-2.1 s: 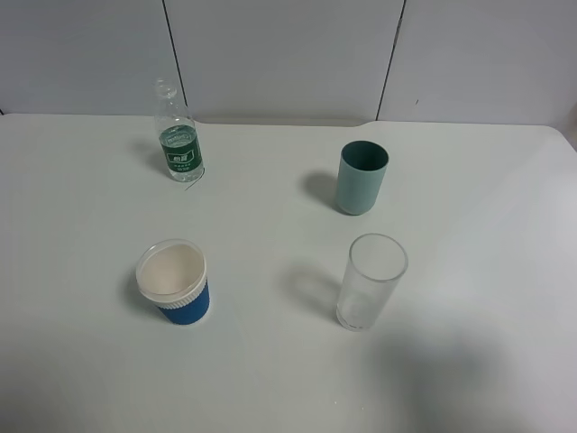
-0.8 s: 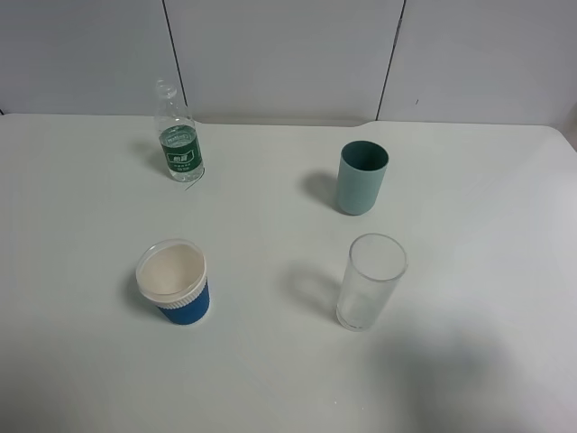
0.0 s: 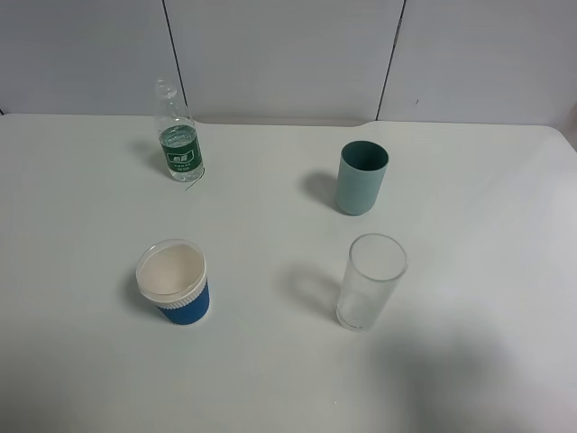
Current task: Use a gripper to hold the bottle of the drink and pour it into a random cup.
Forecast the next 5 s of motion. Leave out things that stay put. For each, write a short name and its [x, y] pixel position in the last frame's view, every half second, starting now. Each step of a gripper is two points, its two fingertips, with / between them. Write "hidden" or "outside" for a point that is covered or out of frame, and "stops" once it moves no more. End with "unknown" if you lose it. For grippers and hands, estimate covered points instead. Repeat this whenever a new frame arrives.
black two-finger gripper: outside outside outside outside outside outside outside [132, 136]/[108, 123] [150, 141]/[127, 125] [169, 146]/[146, 128] [173, 149]/[150, 129]

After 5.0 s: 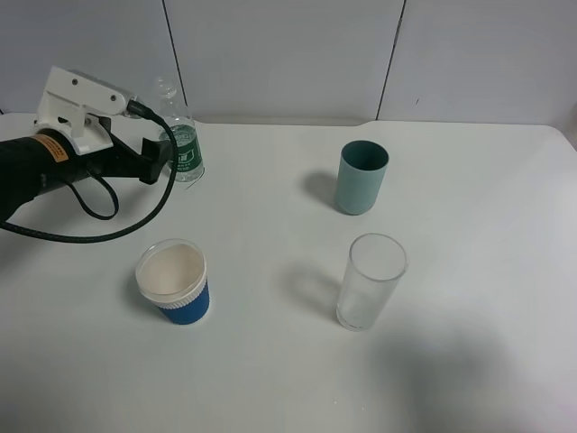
clear plastic water bottle with green label: [179, 136] [179, 136] [179, 136] [179, 136] [179, 136] [179, 136] [182, 134] [179, 131] [170, 123] [161, 114] [155, 122]
black two-finger gripper: [172, 149]/[149, 129] [188, 153]/[163, 131] [202, 149]/[175, 128] [212, 145]/[185, 124] [219, 142]/[191, 123] [217, 147]/[196, 129] [210, 155]/[206, 138] [207, 152]/[202, 135] [200, 140]/[190, 126] [192, 129]/[178, 116] [188, 137]/[171, 120]

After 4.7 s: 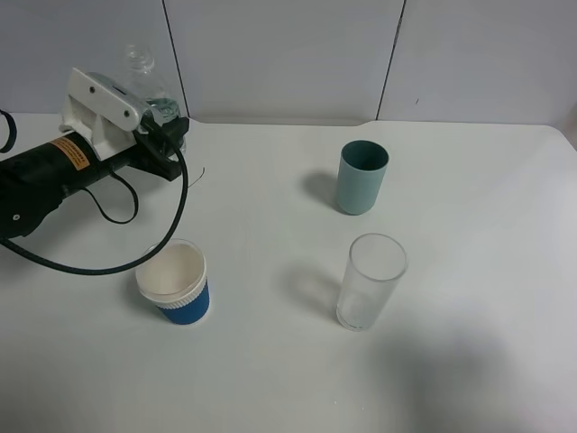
clear plastic water bottle with green label: [157, 110] [154, 131] [145, 144] [142, 152] [142, 163] [141, 165] [139, 173] [139, 178] stops
black two-finger gripper: [188, 124]/[172, 112] [187, 147]/[170, 126] [177, 161]/[159, 132] [173, 168]/[155, 134] [173, 177]/[163, 138] [171, 177]/[164, 137] [163, 181]/[161, 145] [162, 183]/[162, 149] [159, 184]/[162, 152] [156, 184]/[161, 154] [154, 181]/[159, 151]

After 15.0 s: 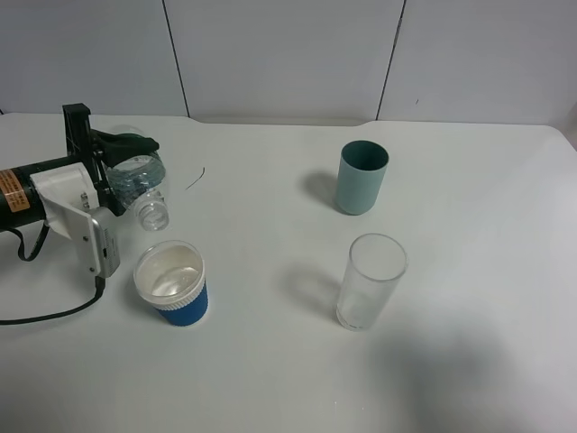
clear plastic water bottle with green label: [136, 174] [126, 157] [109, 100] [102, 60] [109, 55] [126, 74] [139, 99] [142, 135] [138, 157] [142, 168] [142, 168]
black two-finger gripper: [155, 176]/[160, 145] [149, 161]/[144, 127] [144, 116]/[128, 91] [143, 78]/[123, 66] [152, 66]/[133, 62] [165, 86]/[147, 79] [175, 112]/[158, 102] [175, 149]/[159, 135] [168, 170]/[153, 155] [171, 181]/[157, 165] [174, 182]/[156, 163]

